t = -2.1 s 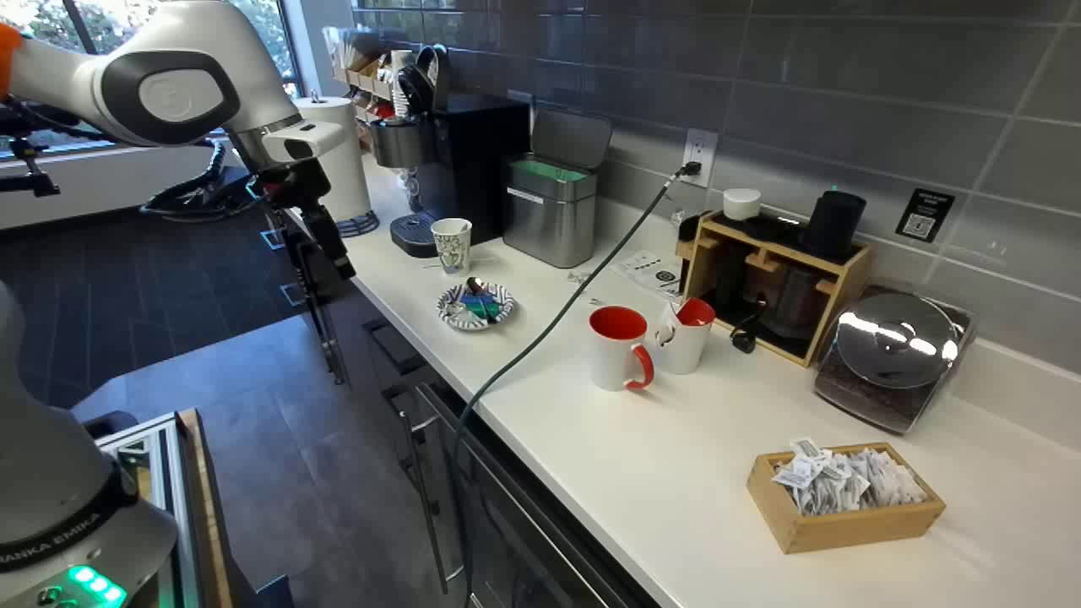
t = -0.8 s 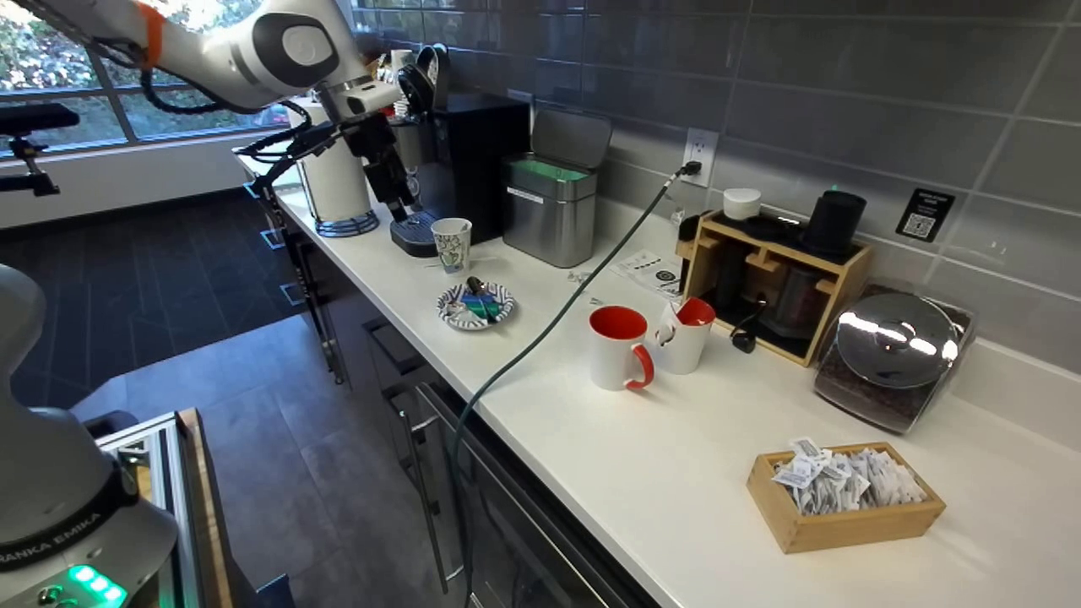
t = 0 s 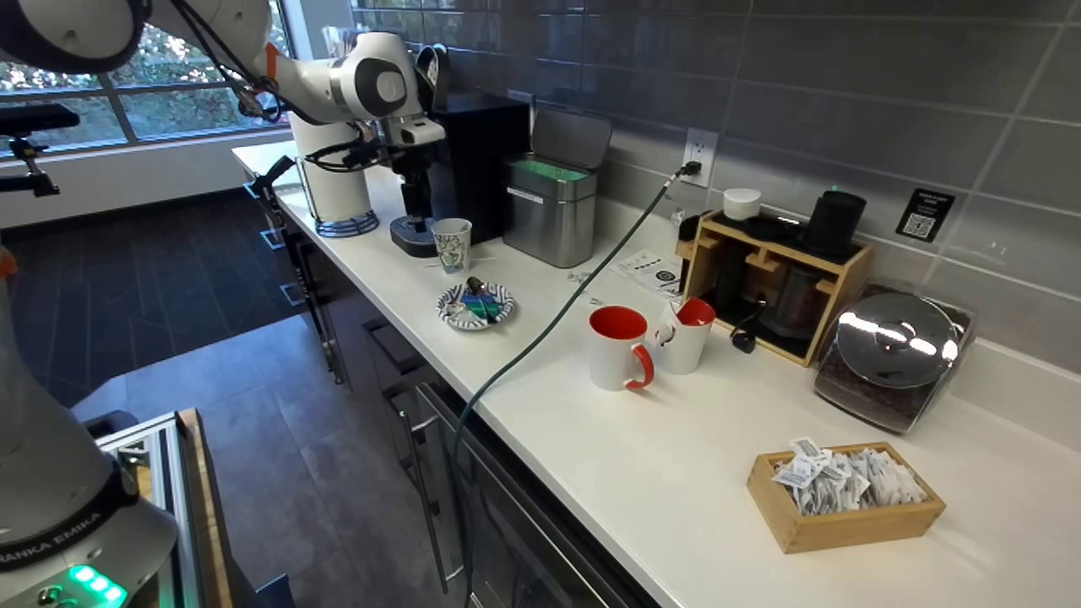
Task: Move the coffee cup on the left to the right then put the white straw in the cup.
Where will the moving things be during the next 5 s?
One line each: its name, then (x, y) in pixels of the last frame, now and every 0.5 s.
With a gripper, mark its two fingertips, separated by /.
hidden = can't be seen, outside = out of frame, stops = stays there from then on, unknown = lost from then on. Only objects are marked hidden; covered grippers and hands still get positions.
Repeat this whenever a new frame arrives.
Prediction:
patterned paper coffee cup: (453, 245) (453, 245) (453, 245) (451, 245) (451, 236) (461, 215) (486, 203) (505, 215) (528, 229) (546, 253) (546, 261)
gripper: (424, 232)/(429, 218) (442, 231)/(449, 214) (437, 239)/(442, 228) (438, 241)/(442, 233) (441, 236)/(441, 236) (452, 202)/(453, 201) (474, 192)/(475, 191) (488, 206)/(489, 205) (516, 220)/(517, 219) (535, 239)/(536, 238) (533, 244)/(534, 244)

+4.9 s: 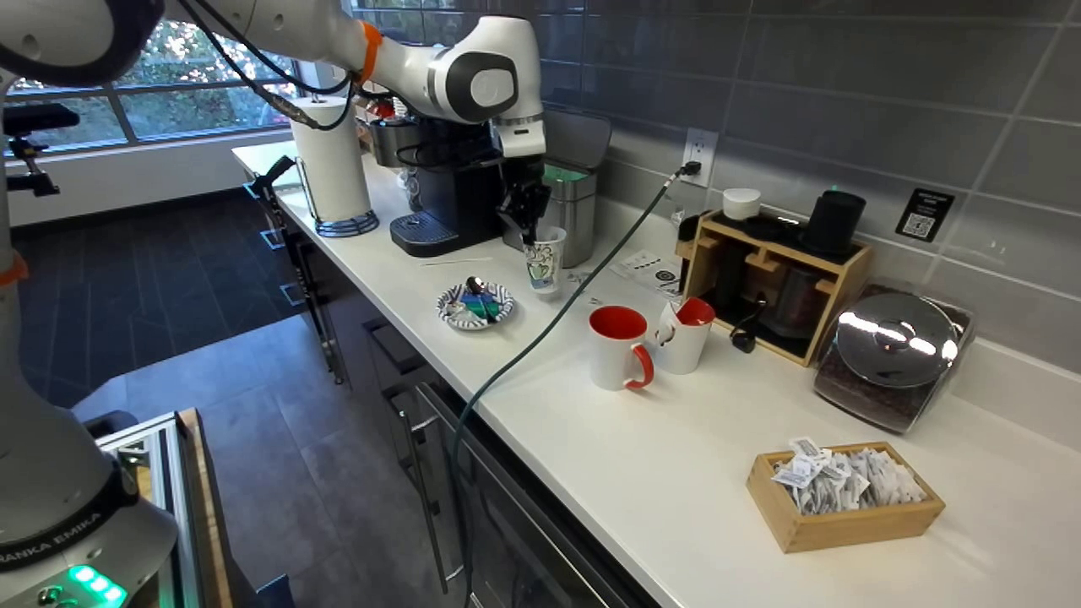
gripper: (530, 245)/(532, 244) (539, 246)/(540, 246) (539, 258)/(540, 257) (531, 264)/(549, 252) (490, 216)/(512, 195) (451, 202)/(465, 183) (459, 209)/(466, 191) (486, 234)/(483, 218) (481, 253)/(474, 236) (482, 260)/(476, 243) (480, 265)/(475, 251)

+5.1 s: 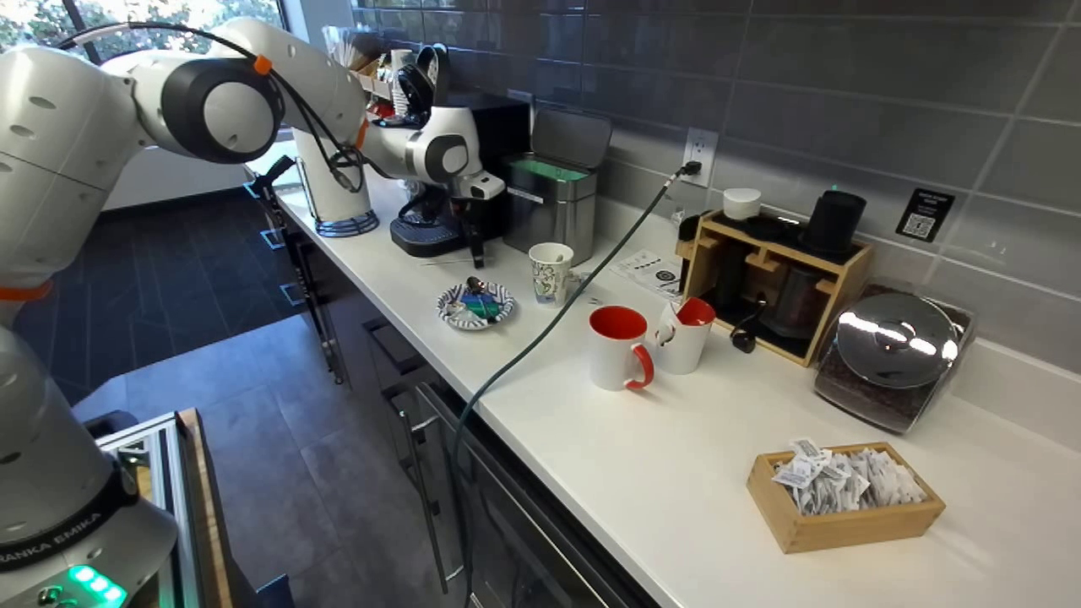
white straw: (458, 260) (456, 265) (468, 242) (481, 216) (497, 209) (514, 206) (519, 209) (529, 177) (538, 183) (549, 205) (555, 219)
gripper: (480, 267)/(476, 253) (483, 265)/(482, 261) (484, 261)/(484, 260) (510, 212)/(510, 211) (523, 161)/(523, 161) (537, 175)/(537, 174) (533, 188)/(534, 187) (539, 147)/(540, 146) (547, 153)/(548, 152) (563, 177)/(564, 177) (571, 188)/(571, 187)

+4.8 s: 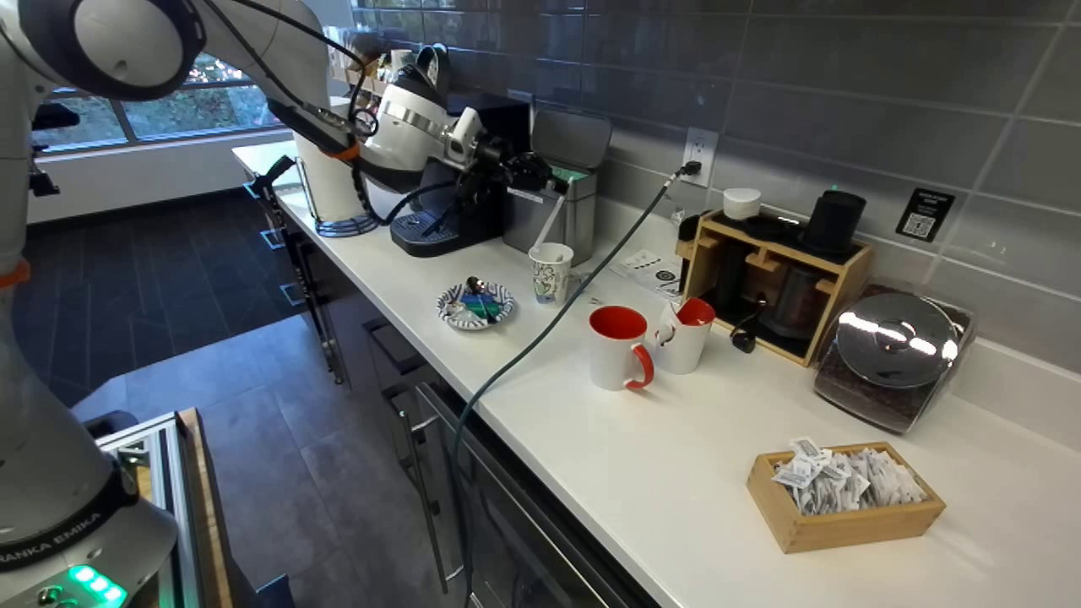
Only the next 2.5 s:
white straw: (552, 218) (559, 226) (561, 246) (558, 267) stops
gripper: (568, 187)/(568, 186) (574, 196)/(575, 196) (568, 212)/(573, 205) (551, 211)/(564, 192) (516, 165)/(525, 136) (429, 167)/(432, 131)

